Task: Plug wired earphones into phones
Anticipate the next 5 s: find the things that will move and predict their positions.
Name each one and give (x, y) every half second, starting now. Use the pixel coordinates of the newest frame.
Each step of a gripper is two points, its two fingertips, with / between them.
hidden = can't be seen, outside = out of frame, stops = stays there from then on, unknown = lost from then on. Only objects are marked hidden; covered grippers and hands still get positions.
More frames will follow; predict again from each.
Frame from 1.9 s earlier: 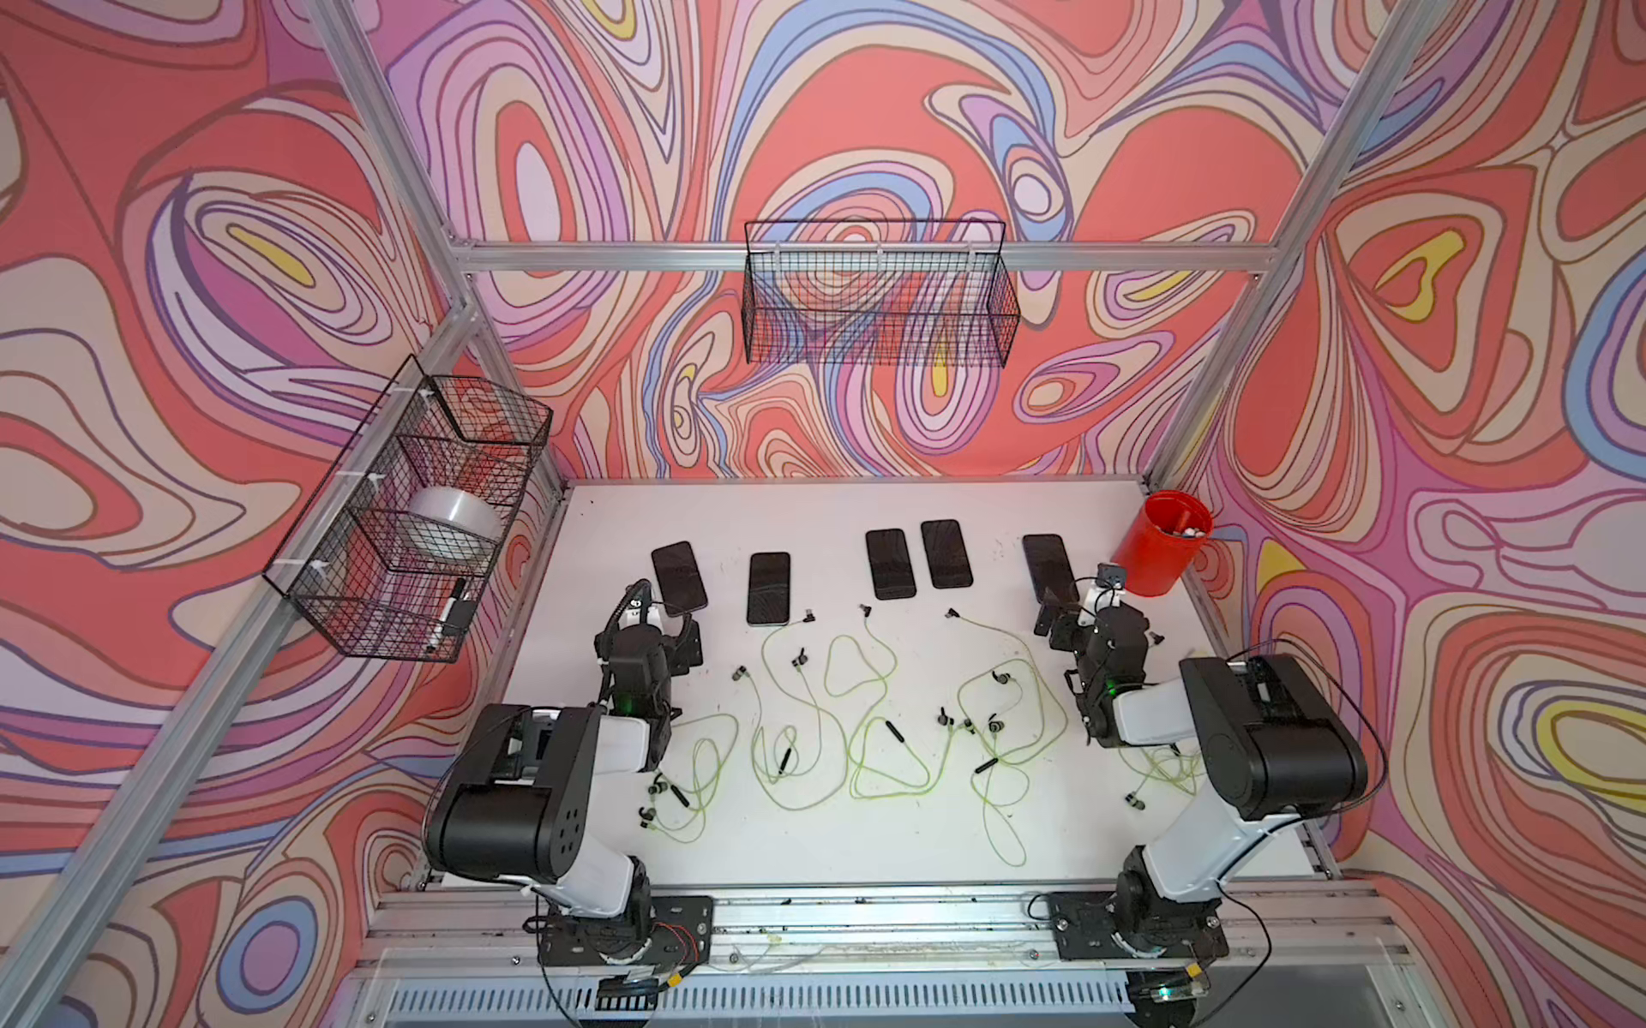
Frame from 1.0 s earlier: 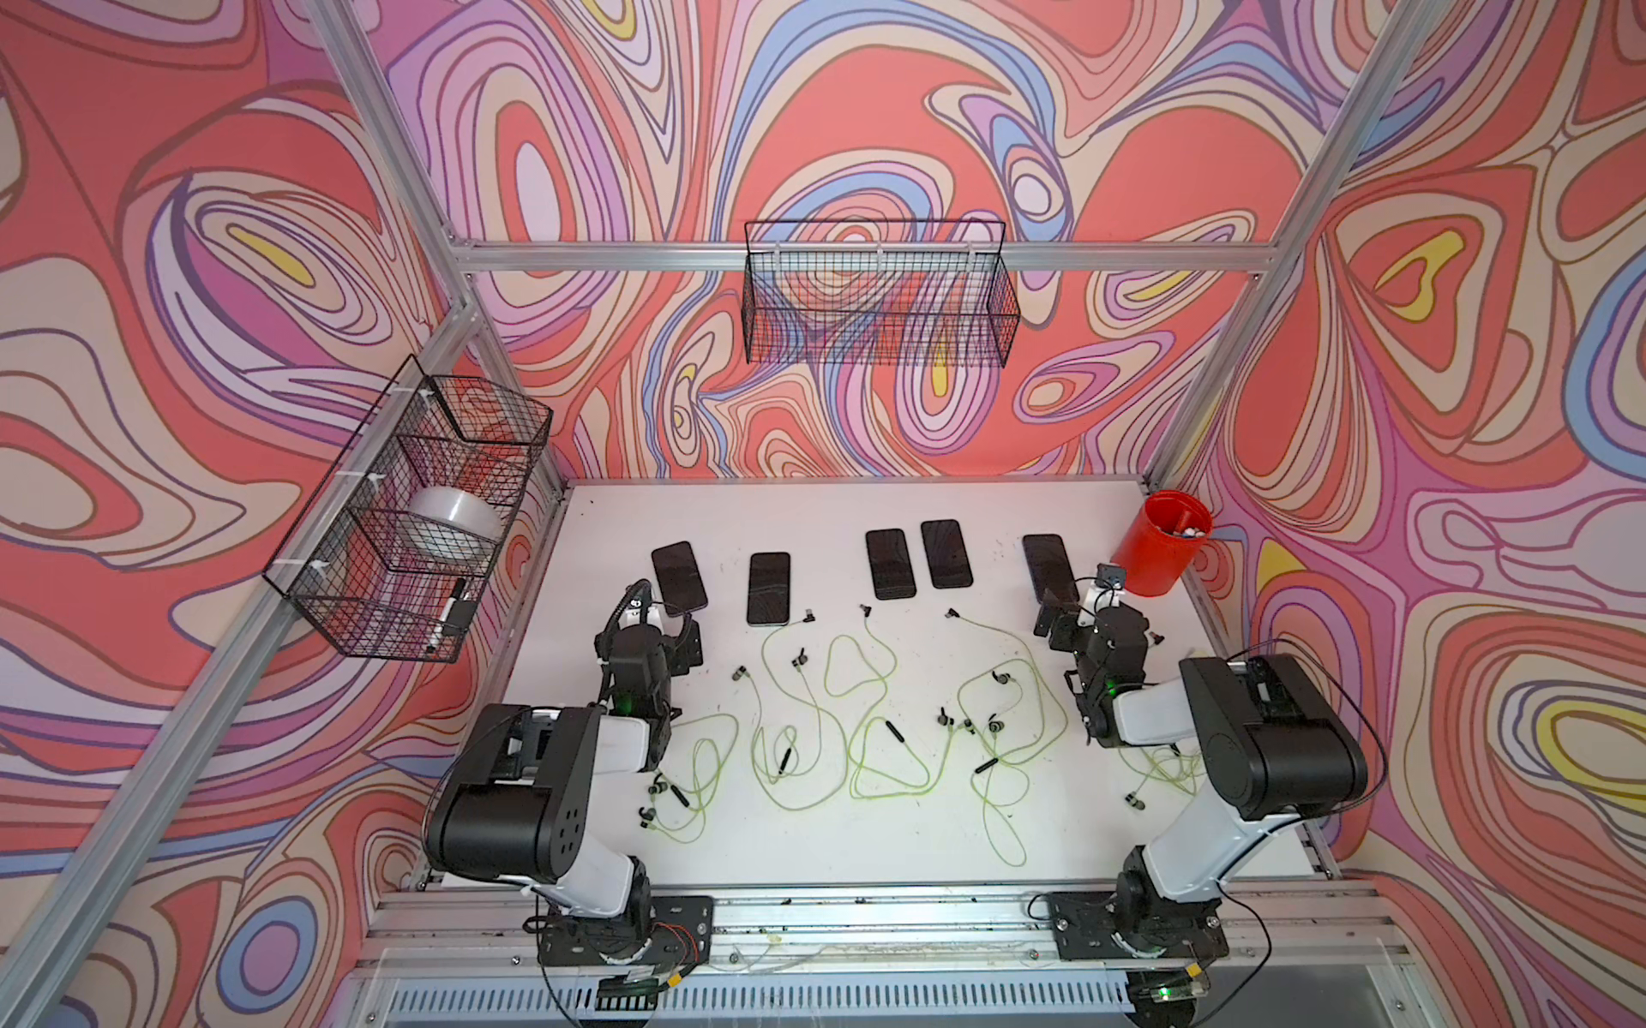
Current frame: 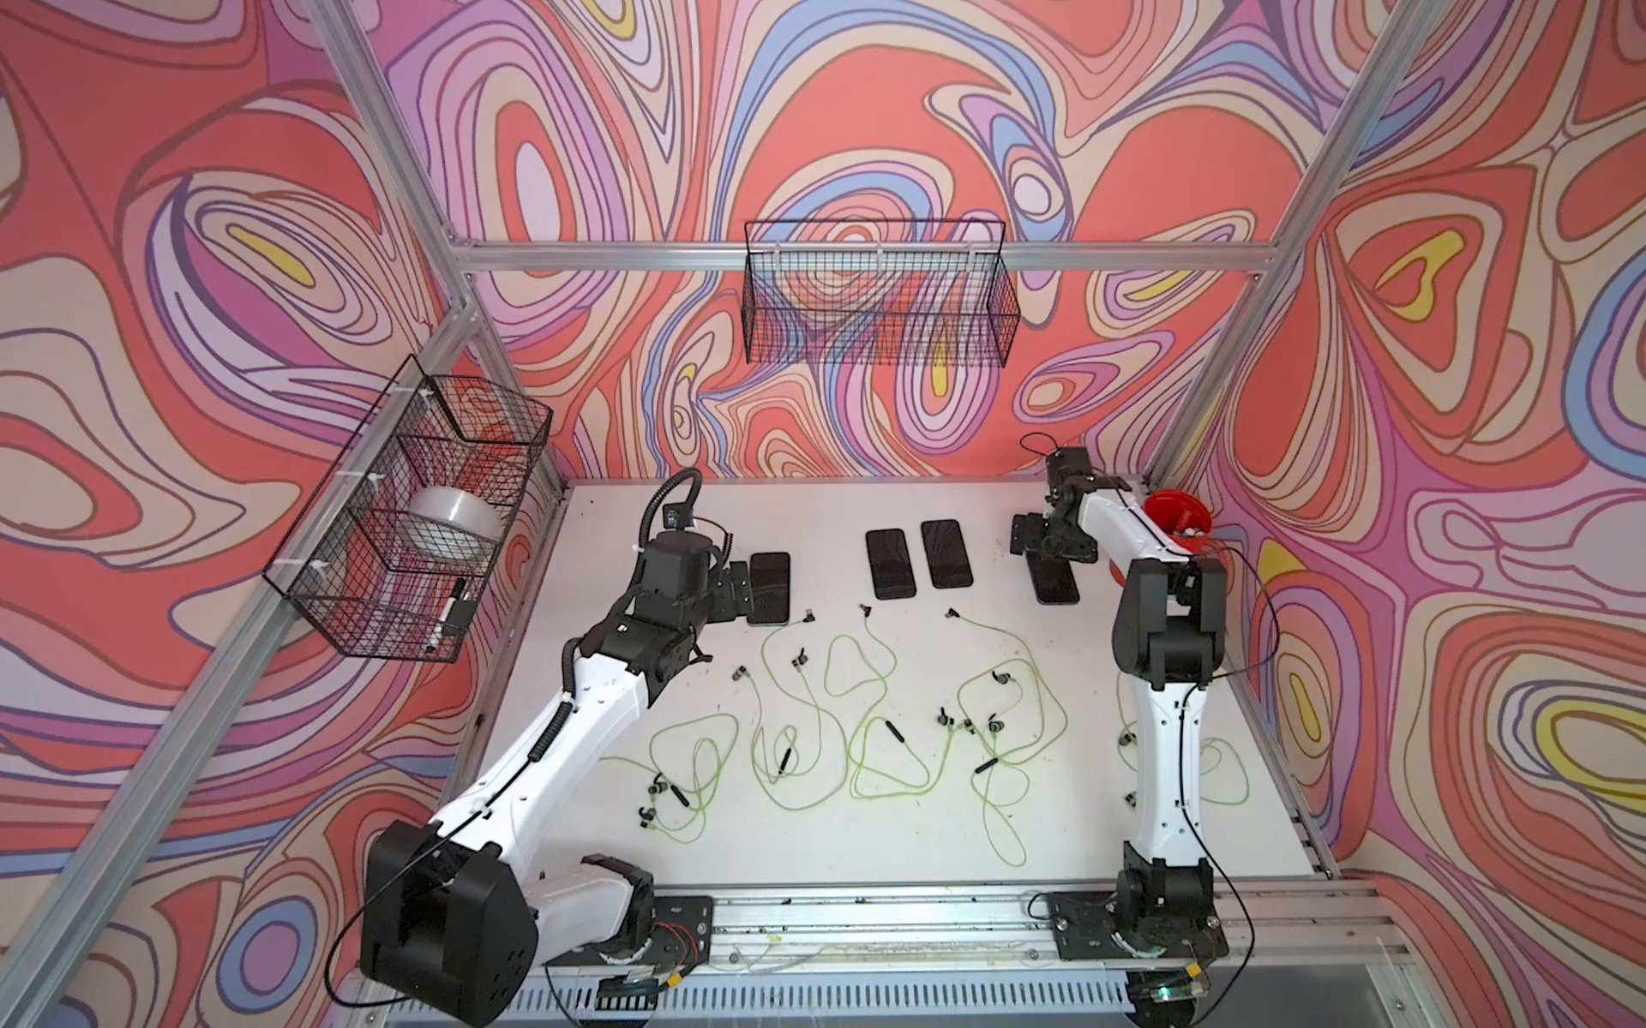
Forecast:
black smartphone: (1049, 568) (1049, 568) (1052, 574) (1030, 579) (953, 617) (913, 649) stops
robot's left gripper: (675, 578)/(739, 571) (678, 582)/(741, 574) (681, 582)/(743, 575) (685, 584)/(746, 576) (686, 594)/(746, 585) (687, 601)/(745, 591) (688, 599)/(745, 589) (721, 599)/(772, 586) (724, 595)/(775, 582) (740, 591)/(789, 577) (804, 584)/(844, 572)
robot's right gripper: (1019, 550)/(1070, 556) (1029, 570)/(1071, 573) (1033, 580)/(1072, 583) (1017, 575)/(1058, 577) (893, 640)/(935, 635) (892, 654)/(935, 652) (918, 627)/(978, 631) (1124, 631)/(1167, 653) (1127, 652)/(1145, 662) (1130, 664)/(1130, 664) (1087, 646)/(1088, 646)

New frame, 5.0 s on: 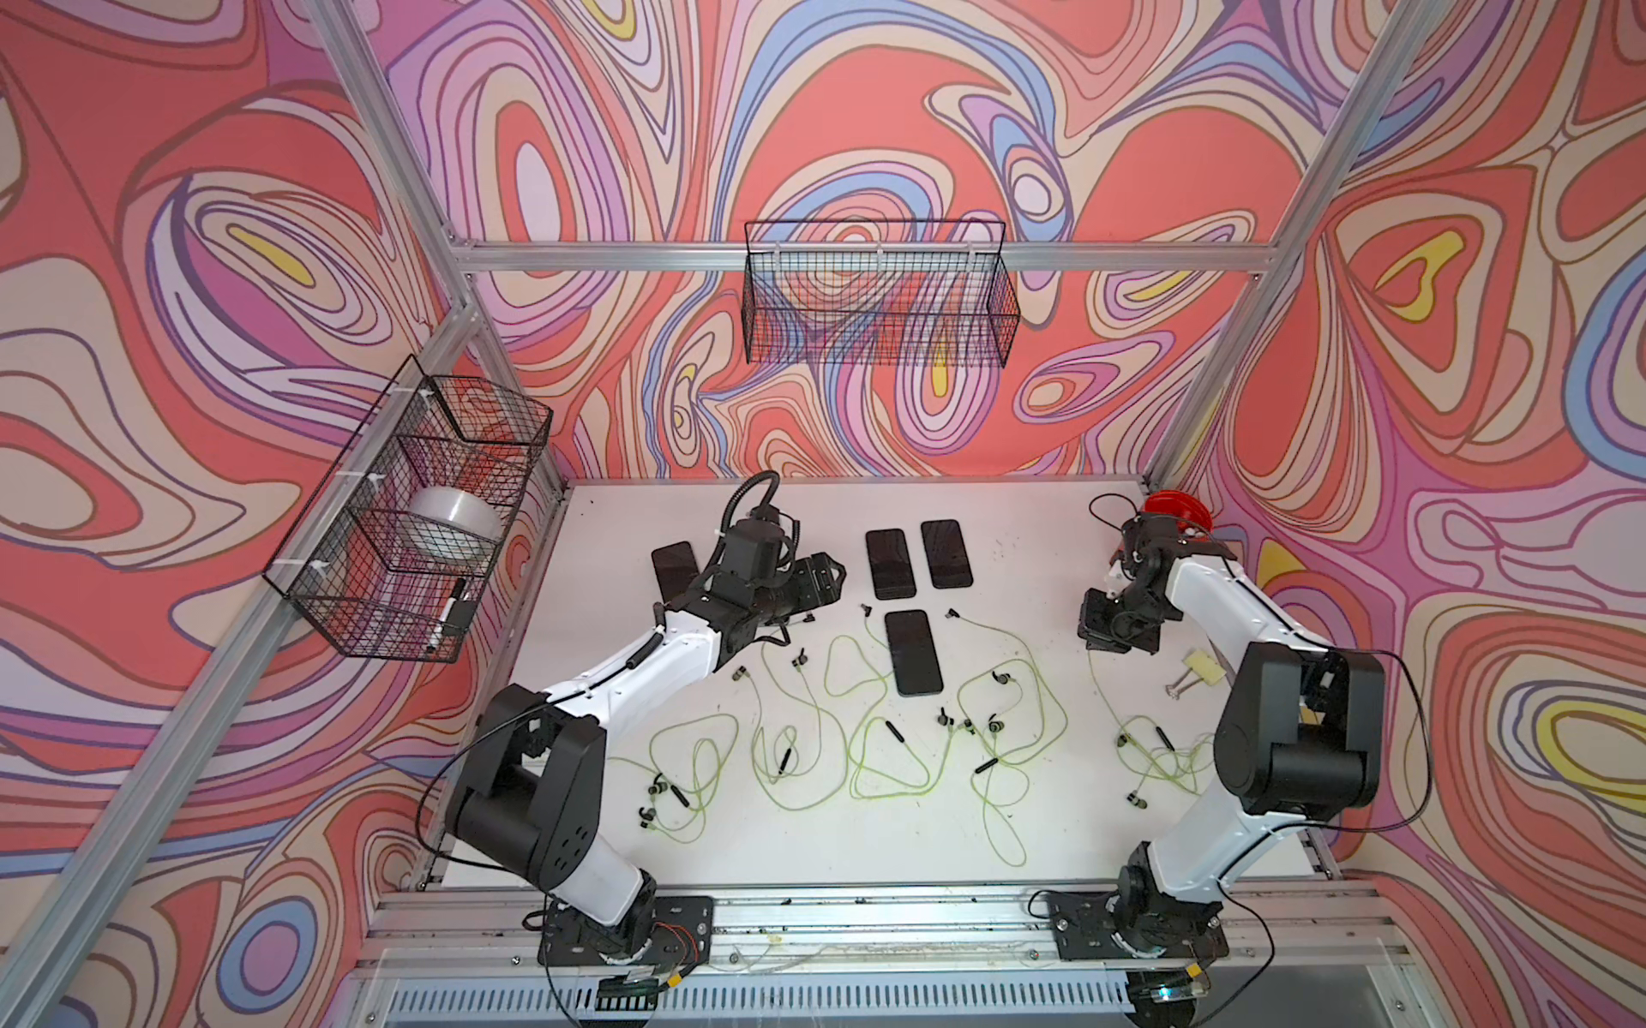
green wired earphones: (1155, 740) (1079, 700) (1050, 691) stops
robot's left gripper: (804, 584)/(844, 572) (913, 602)/(935, 587) (937, 593)/(947, 582) (940, 592)/(946, 584) (947, 594)/(950, 591) (951, 589)/(951, 588) (974, 572)/(974, 572) (984, 574)/(985, 574) (987, 574)/(988, 574) (976, 580)/(981, 571) (971, 583)/(975, 576)
robot's right gripper: (1087, 646)/(1088, 646) (990, 624)/(991, 624) (961, 620)/(962, 620) (960, 621)/(960, 621) (959, 623)/(960, 623) (977, 598)/(998, 611) (994, 583)/(998, 590) stops

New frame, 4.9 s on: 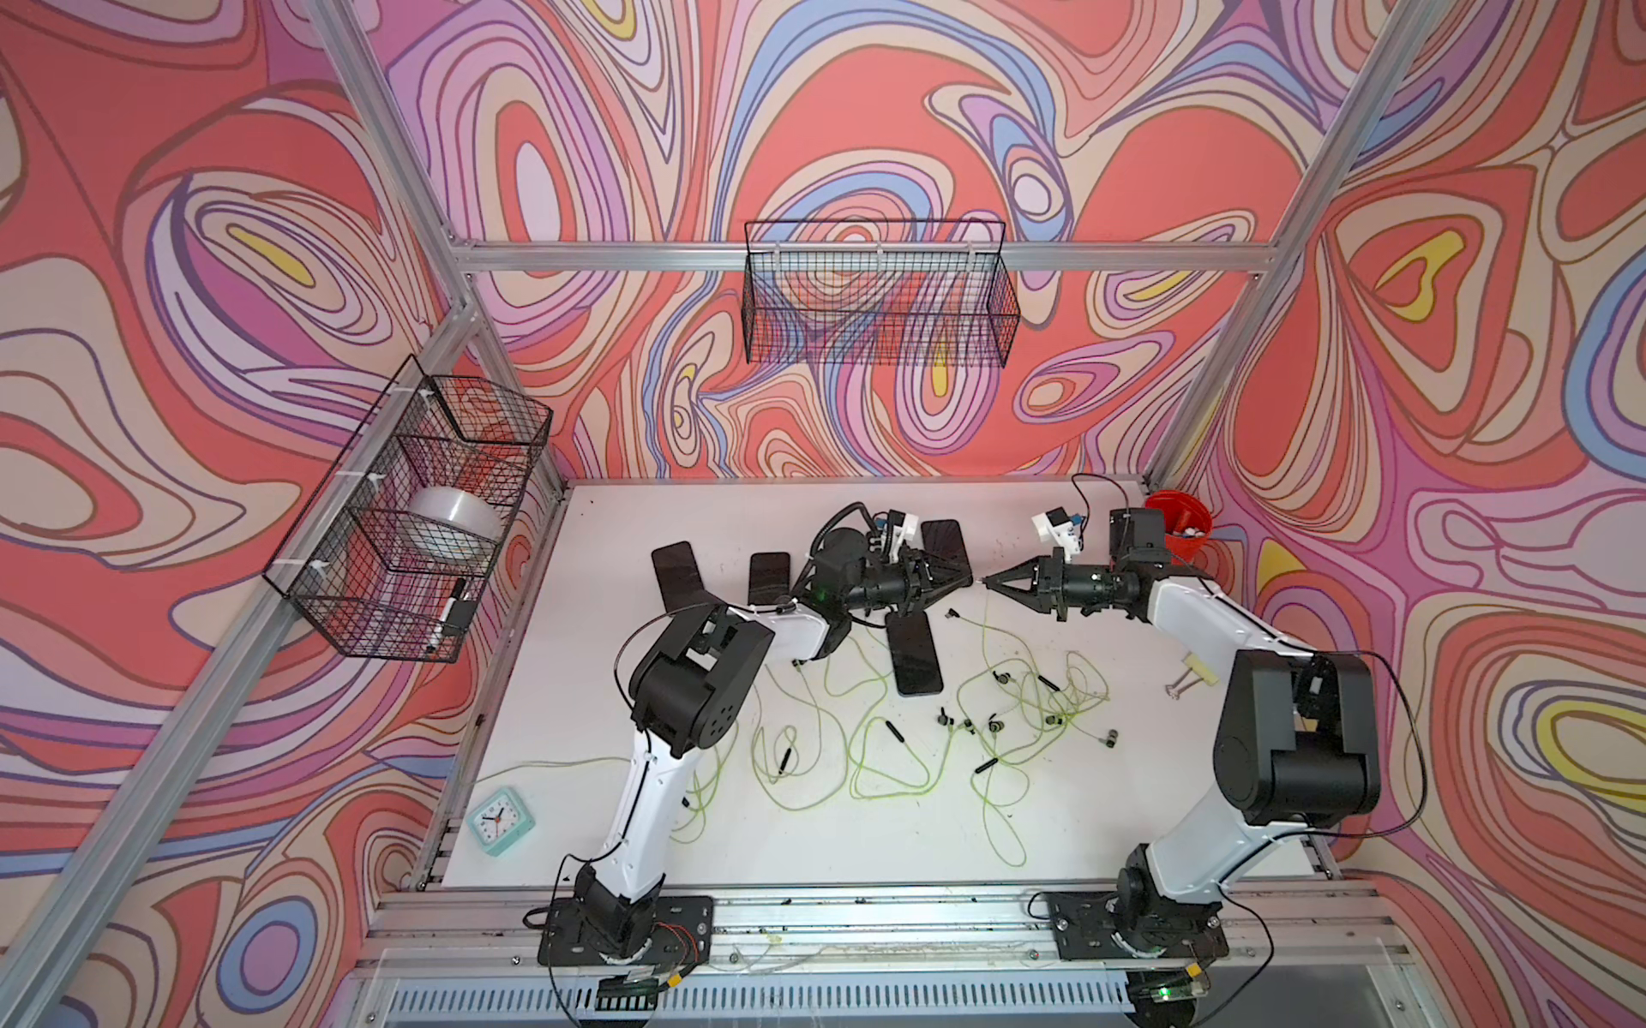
robot's left gripper: (968, 580)/(972, 573) (976, 585)/(979, 579) (980, 583)/(980, 583) (980, 581)/(980, 581) (979, 580)/(979, 580) (933, 601)/(961, 582) (890, 630)/(939, 627) (887, 643)/(942, 644) (889, 656)/(941, 655) (889, 656)/(934, 656) (883, 659)/(926, 660)
robot's right gripper: (988, 582)/(988, 584) (988, 585)/(989, 586) (988, 583)/(989, 585) (987, 575)/(988, 580) (983, 579)/(983, 581) (998, 589)/(999, 591) (1031, 625)/(1033, 626) (1031, 629)/(1034, 630) (1031, 633)/(1033, 634) stops

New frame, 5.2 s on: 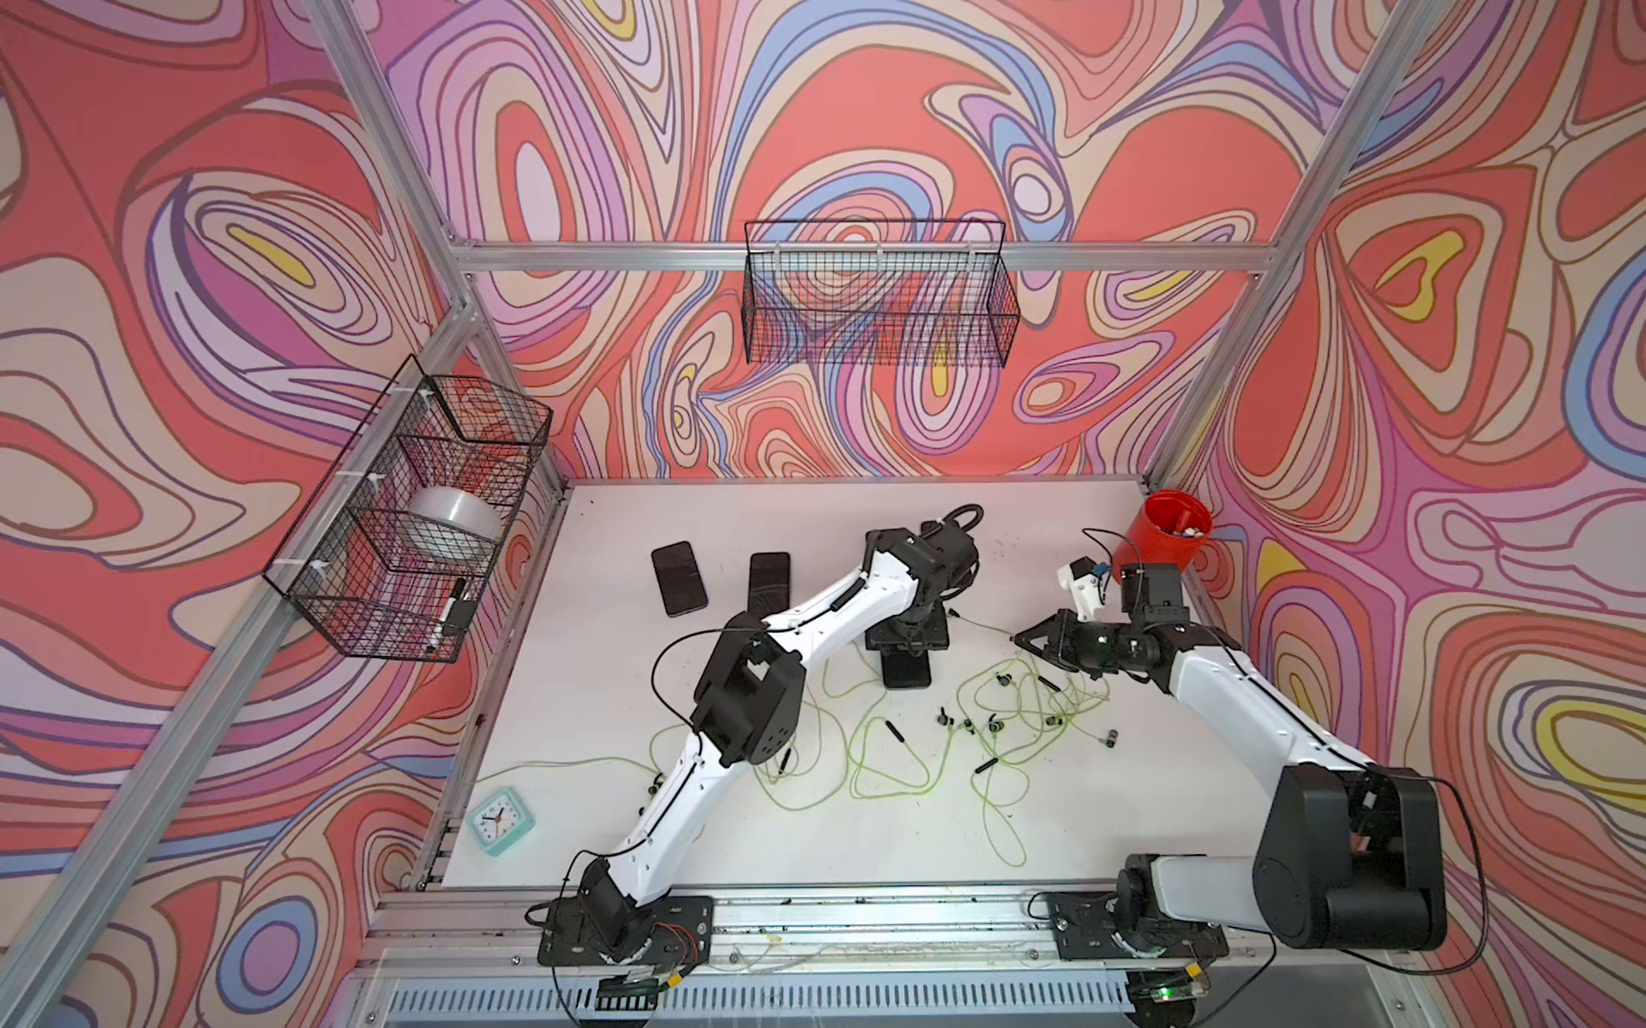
black smartphone: (903, 645) (877, 604) (895, 601) (897, 595) (898, 594) (900, 592) (903, 589) (925, 603) (929, 600) (934, 596) (966, 586)
robot's left gripper: (882, 645)/(925, 644) (859, 615)/(893, 585) (883, 623)/(902, 581) (886, 616)/(903, 573) (887, 614)/(903, 571) (889, 614)/(904, 571) (896, 614)/(908, 570) (908, 622)/(925, 580) (908, 612)/(935, 577) (916, 605)/(946, 572) (915, 601)/(957, 560)
robot's right gripper: (1016, 640)/(1018, 641) (959, 630)/(961, 631) (936, 619)/(938, 619) (937, 617)/(939, 617) (937, 614)/(940, 614) (940, 609)/(943, 609) (941, 605)/(944, 605) (939, 599)/(957, 599) (971, 580)/(987, 589) (948, 594)/(957, 601) (974, 589)/(976, 590)

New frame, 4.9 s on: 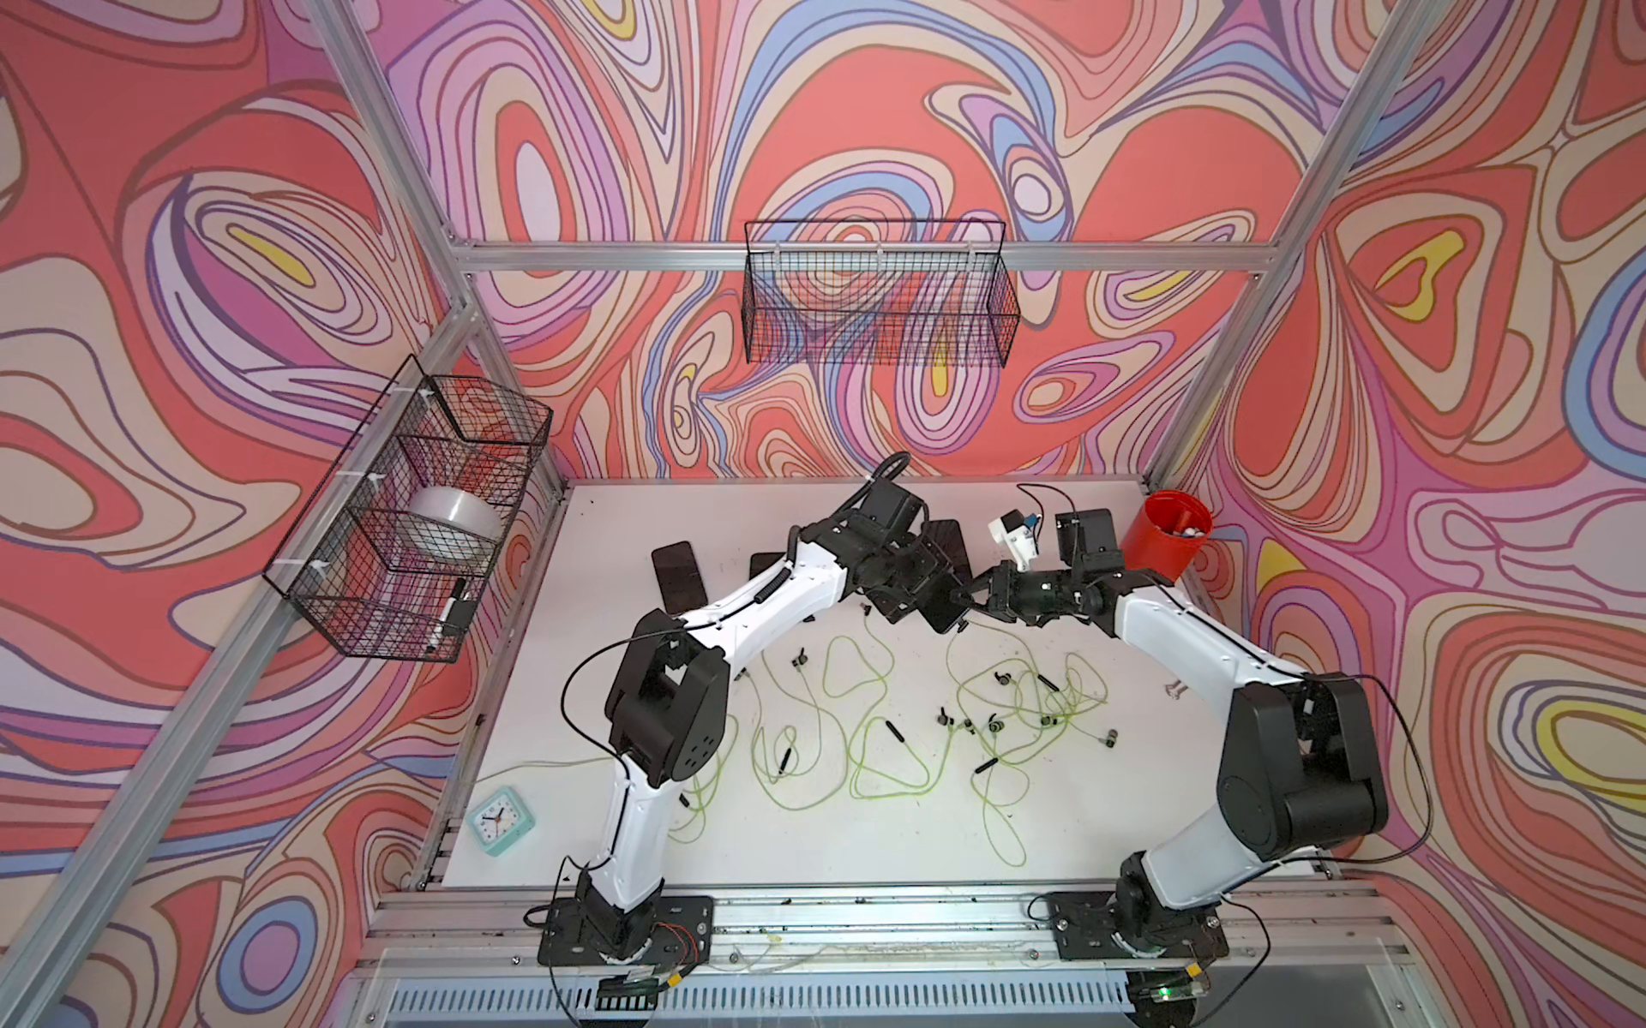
black smartphone: (936, 596) (1084, 543) (1103, 545) (1086, 571) (1077, 583) stops
robot's left gripper: (916, 604)/(950, 570) (896, 587)/(937, 544) (879, 600)/(917, 559) (877, 613)/(914, 574) (875, 615)/(911, 577) (872, 613)/(909, 576) (910, 605)/(938, 580) (941, 624)/(961, 609) (947, 622)/(954, 617) stops
robot's right gripper: (954, 595)/(956, 597) (1108, 552)/(1110, 555) (1136, 553)/(1138, 556) (1100, 585)/(1102, 588) (1086, 594)/(1092, 601) (1086, 600)/(1105, 617) (1067, 616)/(1091, 627) (1064, 626)/(1087, 637) stops

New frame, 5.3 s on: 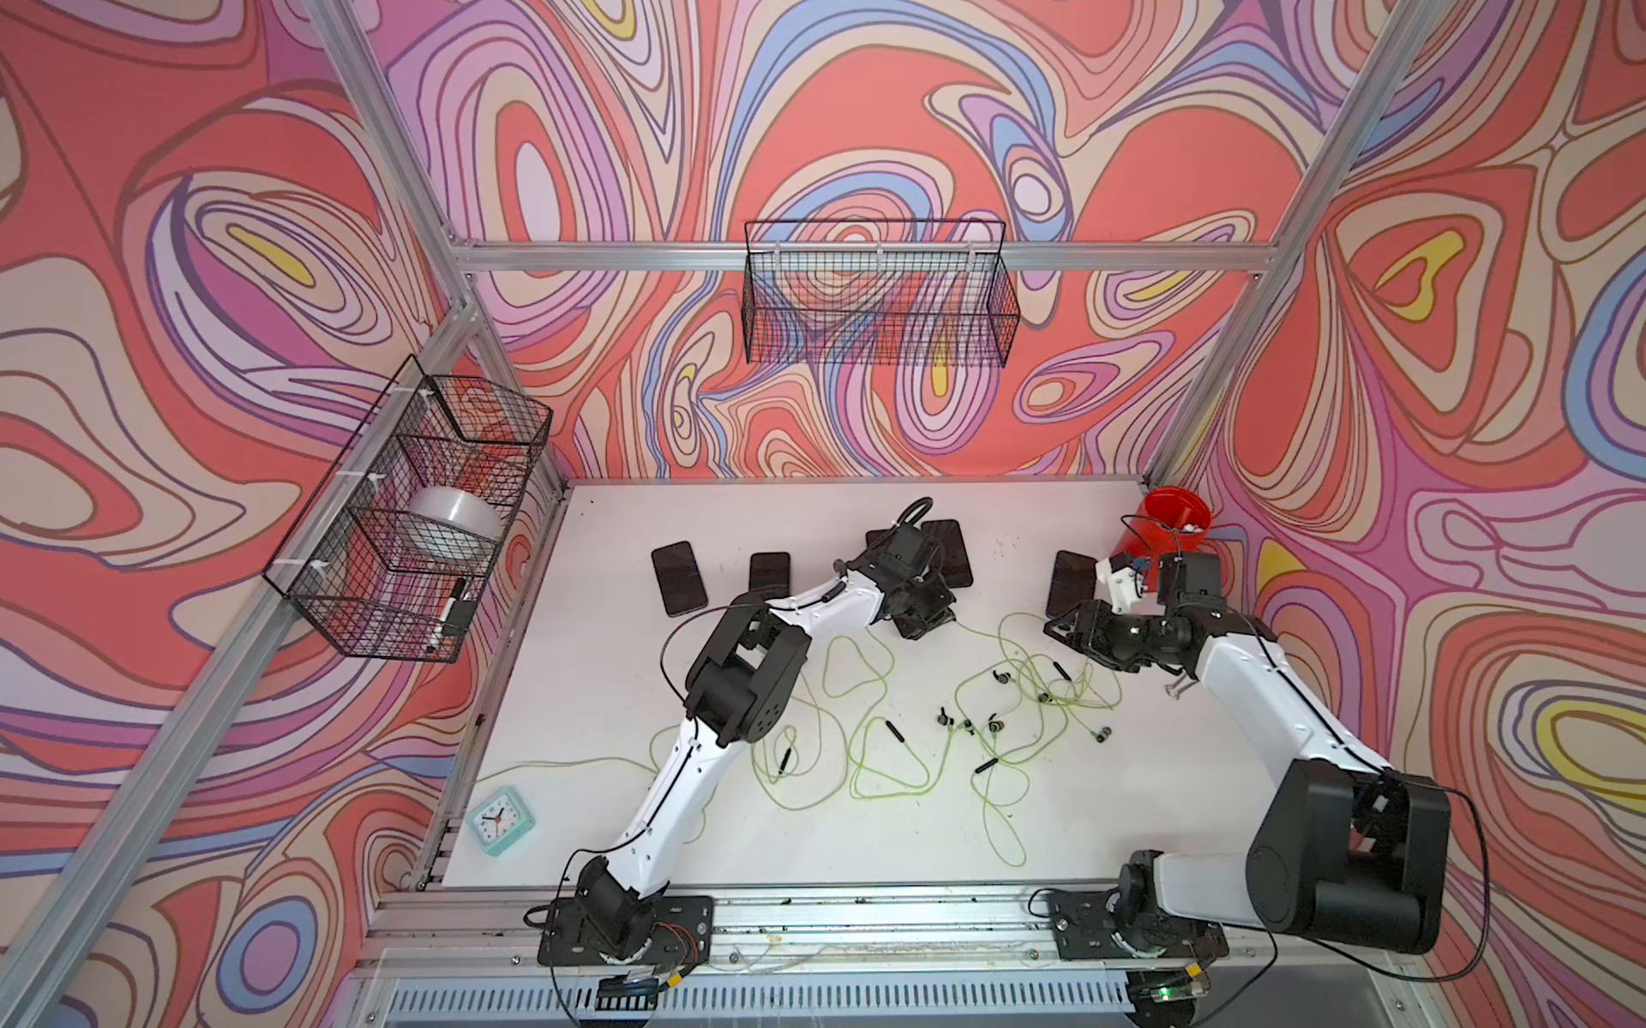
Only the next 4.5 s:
robot's left gripper: (952, 617)/(952, 617) (943, 588)/(944, 588) (961, 582)/(961, 581) (953, 588)/(958, 584) (948, 583)/(954, 577) (949, 581)/(952, 579) stops
robot's right gripper: (1045, 629)/(1064, 640) (1007, 608)/(1019, 616) (965, 600)/(974, 608) (960, 591)/(961, 592) (960, 593)/(961, 594) (960, 593)/(960, 594) (958, 594)/(958, 595) (955, 591)/(962, 598) (959, 569)/(963, 577) (958, 562)/(960, 569)

